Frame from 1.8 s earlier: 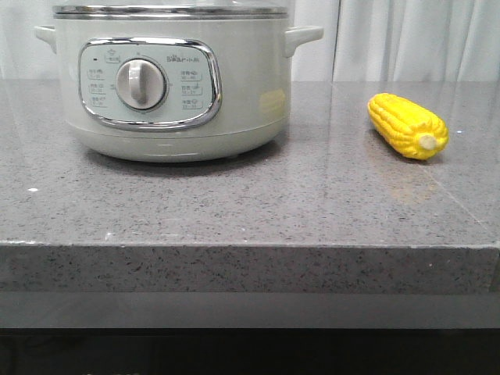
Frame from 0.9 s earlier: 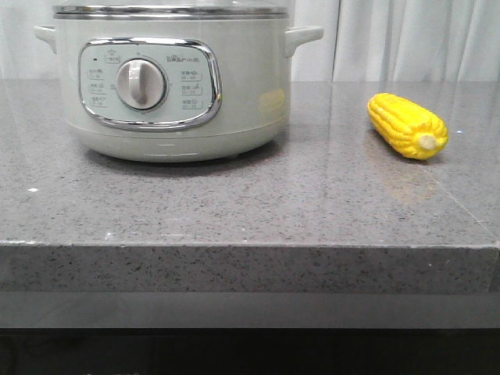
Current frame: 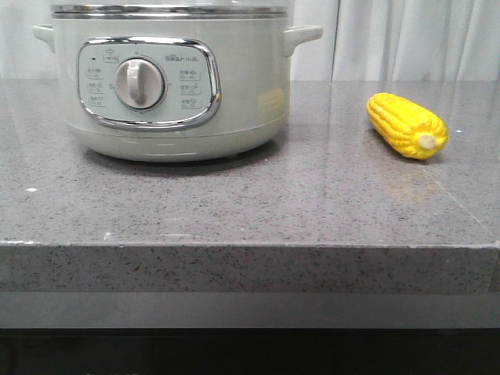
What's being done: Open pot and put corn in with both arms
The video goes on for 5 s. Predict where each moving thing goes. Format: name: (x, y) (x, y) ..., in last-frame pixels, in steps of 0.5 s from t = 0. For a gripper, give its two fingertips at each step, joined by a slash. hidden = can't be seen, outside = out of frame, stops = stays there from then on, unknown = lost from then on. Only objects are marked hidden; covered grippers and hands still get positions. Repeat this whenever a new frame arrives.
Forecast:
right gripper: outside outside outside outside outside outside outside outside outside (423, 59)/(487, 55) (396, 80)/(457, 77)

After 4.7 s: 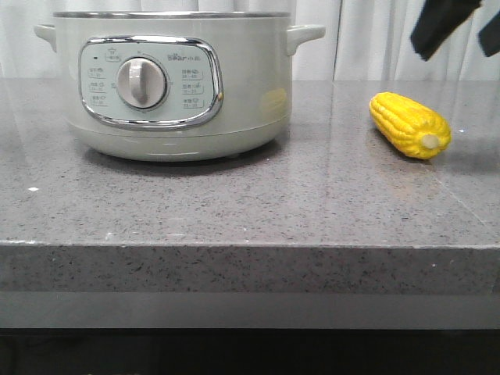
yellow corn cob: (409, 126) (409, 126) (409, 98) (409, 70) (409, 42) (332, 35) (253, 29) hidden hidden hidden hidden
right gripper: (423, 59)/(487, 55) (376, 96)/(434, 94) (376, 81)/(429, 76) (377, 66)/(424, 57) (377, 51)/(419, 38) (301, 45)/(340, 33) (223, 38)/(261, 29) (167, 32)/(212, 26) outside outside outside

